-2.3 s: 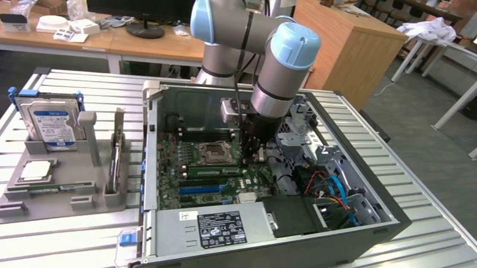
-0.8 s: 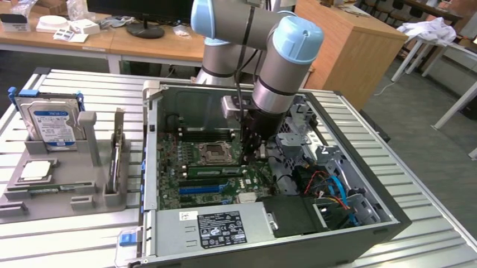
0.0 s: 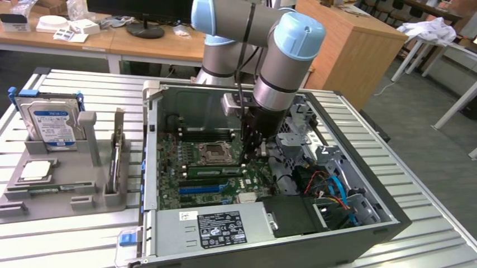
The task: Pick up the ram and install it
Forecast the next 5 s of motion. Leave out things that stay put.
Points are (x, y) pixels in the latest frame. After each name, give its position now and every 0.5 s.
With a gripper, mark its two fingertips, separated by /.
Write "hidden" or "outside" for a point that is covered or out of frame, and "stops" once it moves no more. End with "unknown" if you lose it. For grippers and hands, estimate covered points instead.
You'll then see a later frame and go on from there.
gripper: (244, 162)/(244, 162) (243, 162)/(243, 162) (240, 162)/(240, 162) (235, 162)/(235, 162) (231, 162)/(231, 162) (228, 162)/(228, 163) (224, 163)/(224, 163) (220, 163)/(220, 163) (217, 163)/(217, 163) (213, 163)/(213, 163) (212, 163)/(212, 163)

